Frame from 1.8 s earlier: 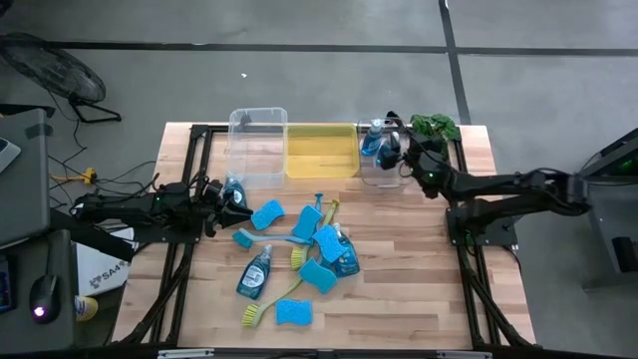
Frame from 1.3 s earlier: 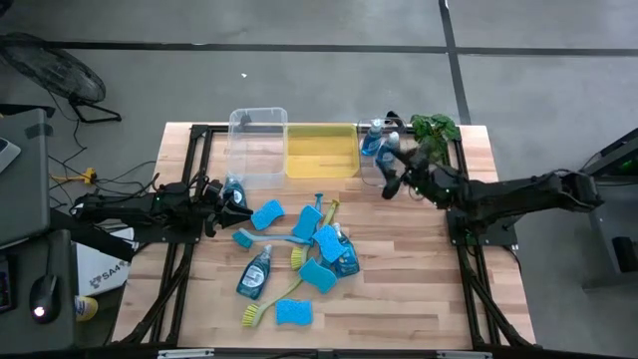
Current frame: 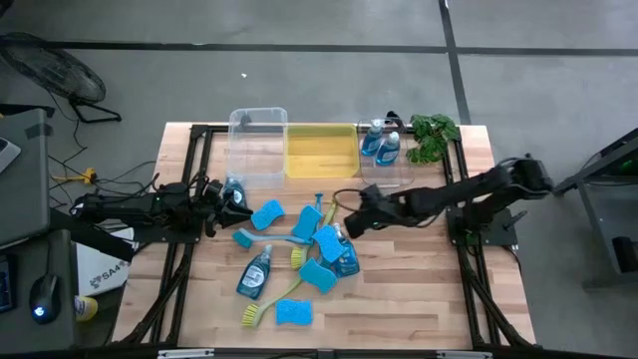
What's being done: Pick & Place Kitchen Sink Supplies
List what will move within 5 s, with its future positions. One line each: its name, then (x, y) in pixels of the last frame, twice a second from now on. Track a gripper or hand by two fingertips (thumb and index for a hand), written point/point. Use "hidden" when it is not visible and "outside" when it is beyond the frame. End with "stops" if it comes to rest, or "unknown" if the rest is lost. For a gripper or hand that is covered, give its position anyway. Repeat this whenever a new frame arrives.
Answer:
blue dish soap bottle: (342, 252) (342, 252) (343, 252) (348, 253) (356, 256) (348, 242) (330, 211) (328, 208) (330, 202) (353, 183) (375, 166)
robot's right gripper: (348, 221)/(359, 215) (339, 232)/(351, 227) (331, 237)/(344, 231) (337, 239)/(348, 234) (344, 240)/(351, 236) (333, 224)/(340, 220) (327, 193)/(335, 188) (330, 181)/(338, 178) (334, 181)/(342, 178) (350, 168)/(358, 165) (373, 155)/(382, 152)

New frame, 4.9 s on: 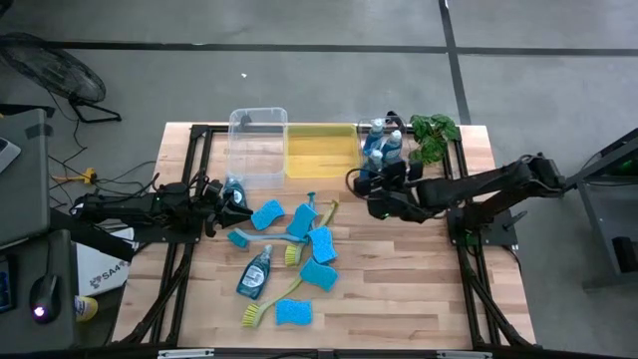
blue dish soap bottle: (372, 168) (387, 160) (394, 155) (391, 155) (383, 155) (377, 155) stops
robot's right gripper: (371, 157)/(379, 154) (385, 149)/(394, 145) (399, 146)/(408, 143) (393, 145)/(402, 143) (384, 146)/(392, 145) (374, 145)/(382, 143) (373, 145)/(382, 143) (370, 147)/(381, 144) (366, 151)/(381, 146) (372, 151)/(387, 145) (383, 165)/(397, 156)

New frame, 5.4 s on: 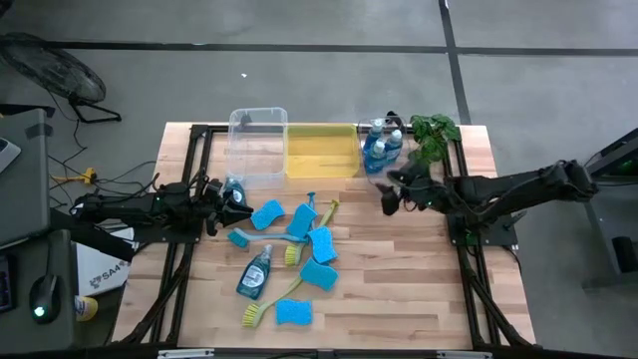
blue sponge: (322, 244) (322, 244) (322, 244) (322, 244) (322, 244) (321, 244) (320, 245) (317, 245) (315, 234) (322, 206) (330, 174)
robot's right gripper: (375, 185)/(386, 176) (353, 218)/(363, 212) (337, 234)/(348, 231) (326, 237)/(338, 234) (319, 239)/(331, 235) (318, 238)/(328, 234) (320, 236)/(326, 234) (323, 235)/(323, 235) (321, 224)/(321, 224) (320, 190)/(320, 190) (330, 160)/(330, 160)

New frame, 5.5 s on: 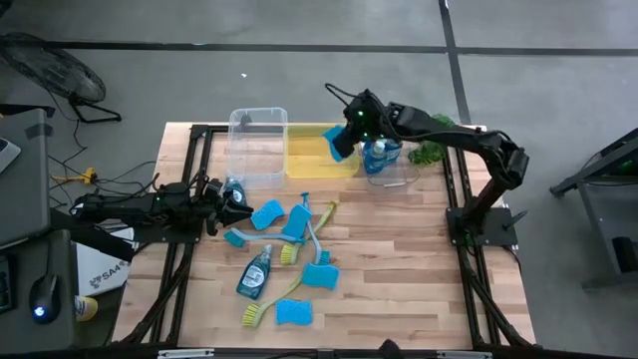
blue sponge: (338, 143) (346, 140) (346, 142) (344, 148) (347, 150) stops
human hand: outside (341, 357)/(366, 351) (319, 356)/(340, 339) (317, 356)/(327, 332) (317, 356)/(328, 332) (314, 356)/(330, 334) (310, 357)/(331, 336) outside outside outside outside
robot's right gripper: (342, 132)/(342, 132) (352, 129)/(352, 129) (347, 132)/(347, 132) (350, 138)/(350, 138) (353, 139)/(353, 139) (352, 139)/(355, 138) (350, 139)/(356, 135) (343, 130)/(350, 125) (333, 146)/(338, 139) (324, 187)/(327, 179) (321, 212)/(324, 204)

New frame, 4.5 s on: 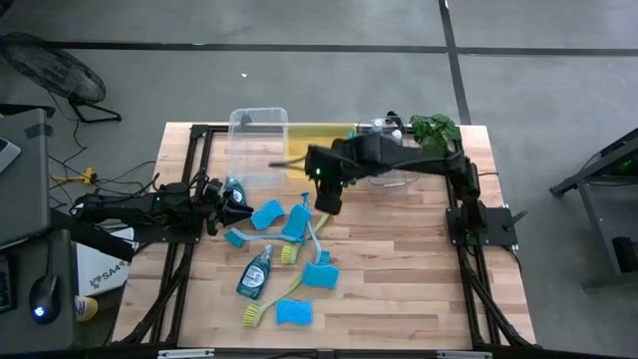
robot's right gripper: (324, 187)/(327, 179) (321, 212)/(324, 204) (316, 221)/(321, 214) (304, 222)/(310, 218) (314, 217)/(325, 214) (313, 220)/(323, 216) (310, 219)/(321, 216) (306, 216)/(316, 216) (302, 216)/(313, 217) (299, 215)/(310, 216) (298, 219)/(308, 219)

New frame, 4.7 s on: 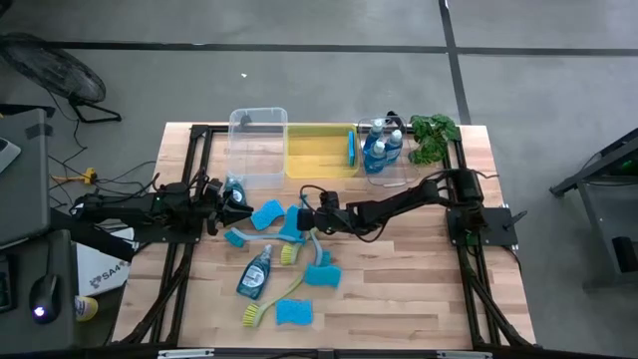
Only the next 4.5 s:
robot's right gripper: (297, 217)/(308, 218) (299, 217)/(307, 217) (301, 219)/(305, 219) (301, 221)/(301, 221) (310, 217)/(310, 217) (322, 262)/(326, 258) (335, 276)/(340, 263) (339, 279)/(339, 264) (335, 278)/(334, 264) (333, 281)/(332, 267)

